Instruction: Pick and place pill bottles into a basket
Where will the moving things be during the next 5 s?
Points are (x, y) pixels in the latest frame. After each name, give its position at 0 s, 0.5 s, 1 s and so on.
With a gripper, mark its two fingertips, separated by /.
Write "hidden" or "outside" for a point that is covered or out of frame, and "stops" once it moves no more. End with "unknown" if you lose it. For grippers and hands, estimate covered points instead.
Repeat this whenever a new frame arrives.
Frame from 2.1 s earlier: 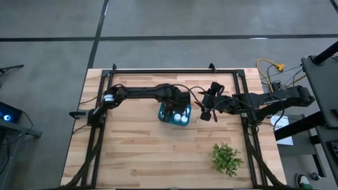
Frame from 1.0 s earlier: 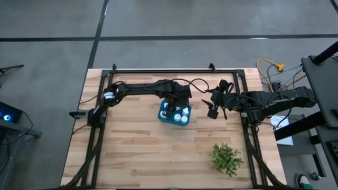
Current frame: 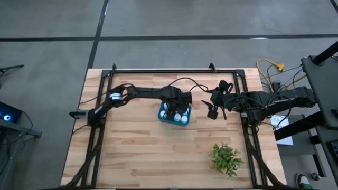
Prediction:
robot's left gripper: (176, 106)/(174, 111) (176, 106)/(174, 112) (178, 104)/(175, 112) (181, 102)/(177, 110) (181, 98)/(178, 106) (181, 96)/(178, 106) (174, 100)/(172, 111) (170, 112)/(168, 123) (166, 122)/(165, 133) (159, 113)/(158, 124) (155, 107)/(154, 119)
robot's right gripper: (202, 100)/(205, 92) (202, 100)/(205, 92) (202, 100)/(205, 92) (202, 100)/(205, 92) (202, 100)/(205, 92) (201, 101)/(204, 93) (195, 109)/(196, 101) (196, 120)/(194, 111) (200, 130)/(197, 120) (208, 123)/(206, 114) (226, 117)/(225, 107)

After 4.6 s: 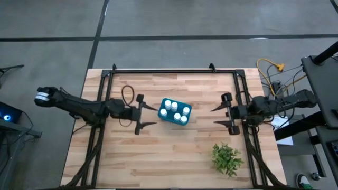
robot's left gripper: (157, 110)/(157, 121) (155, 105)/(154, 116) (146, 100)/(146, 111) (135, 99)/(136, 110) (128, 100)/(129, 112) (128, 102)/(128, 113) (131, 105)/(131, 113) (132, 112)/(132, 112) stops
robot's right gripper: (212, 122)/(210, 112) (229, 117)/(227, 107) (231, 116)/(230, 106) (233, 114)/(232, 104) (235, 111)/(234, 101) (229, 114)/(228, 105) (220, 113)/(220, 107) (216, 114)/(216, 114) stops

